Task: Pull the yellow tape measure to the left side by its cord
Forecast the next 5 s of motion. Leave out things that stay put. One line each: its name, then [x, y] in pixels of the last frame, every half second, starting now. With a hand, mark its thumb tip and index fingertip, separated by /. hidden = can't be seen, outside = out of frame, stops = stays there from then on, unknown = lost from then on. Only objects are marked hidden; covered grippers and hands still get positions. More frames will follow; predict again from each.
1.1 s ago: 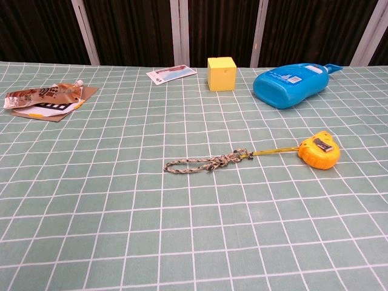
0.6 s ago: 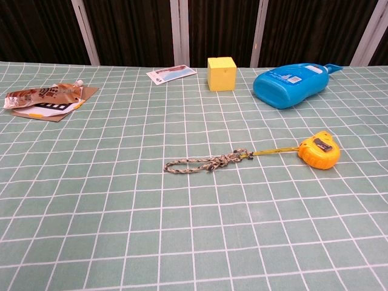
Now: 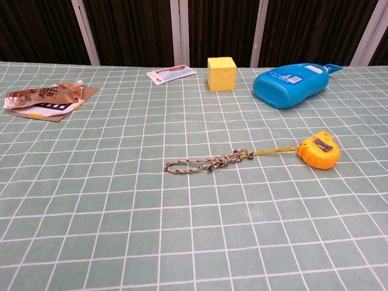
yellow tape measure with cord: [318, 151] [318, 151] [318, 151] [318, 151] [318, 151] [318, 151] [316, 151] [292, 151] [236, 152] [140, 149] [111, 150]
left robot hand: outside [59, 151]/[90, 101] [142, 162]/[156, 136] [171, 170]/[178, 155] [182, 177]/[187, 165] [183, 176]/[185, 168] [179, 170]/[179, 165] [149, 146]/[149, 143] [92, 109]/[92, 106] outside outside

